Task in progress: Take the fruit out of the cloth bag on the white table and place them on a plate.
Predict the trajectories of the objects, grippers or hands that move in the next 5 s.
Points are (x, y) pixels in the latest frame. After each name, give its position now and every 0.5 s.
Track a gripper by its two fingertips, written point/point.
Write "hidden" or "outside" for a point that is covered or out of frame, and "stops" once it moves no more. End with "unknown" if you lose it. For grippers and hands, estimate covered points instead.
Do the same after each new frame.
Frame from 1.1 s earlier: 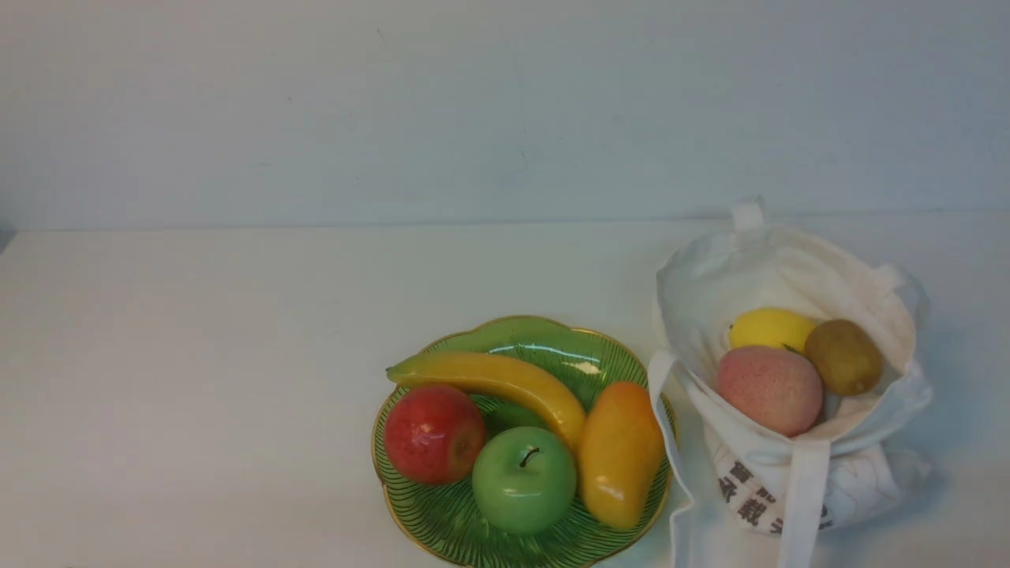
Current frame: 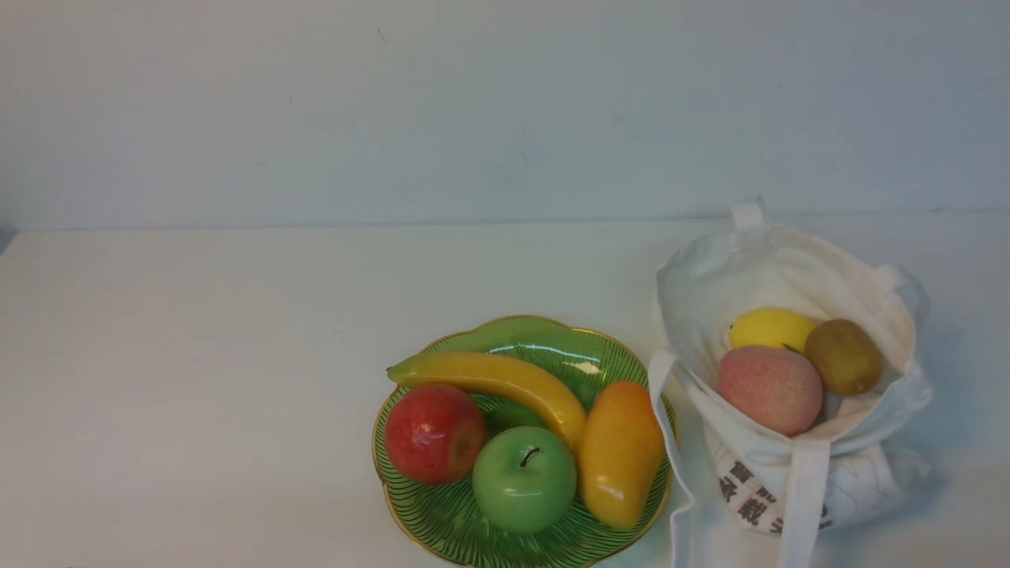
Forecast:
brown kiwi: (844, 357) (844, 357) (844, 357) (844, 357) (844, 357) (844, 357) (844, 360) (853, 355) (801, 277) (697, 325) (590, 382)
robot's right gripper: outside outside outside outside (969, 371)/(976, 371) (815, 322)/(876, 318) (812, 356)/(876, 348) (826, 353)/(876, 346) (790, 255)/(843, 255) (504, 352)/(547, 335) (497, 385)/(542, 367)

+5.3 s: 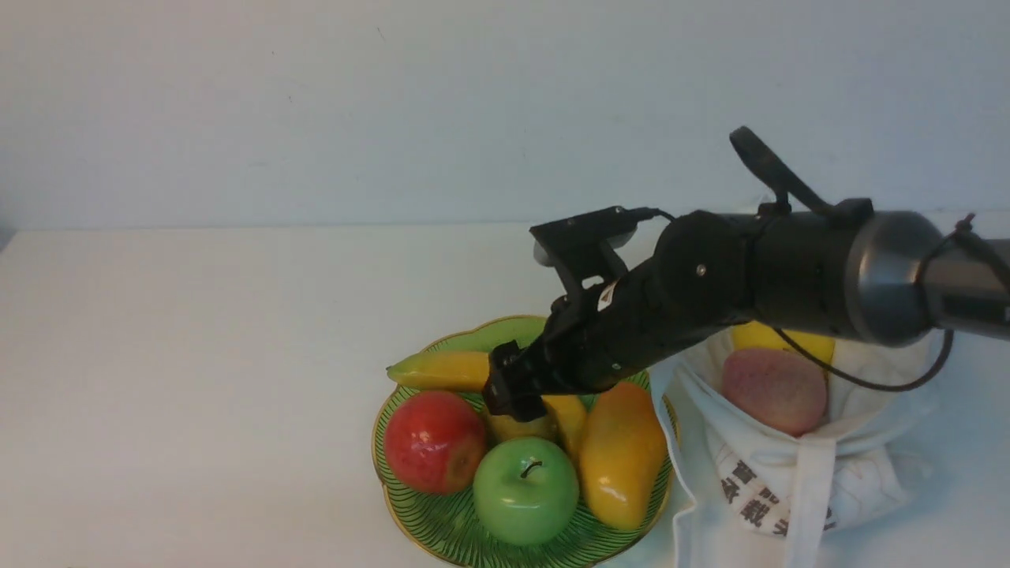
robot's right gripper: (494, 399)/(561, 369) (742, 212)/(763, 200) outside outside (986, 434)/(986, 434) outside outside outside stops

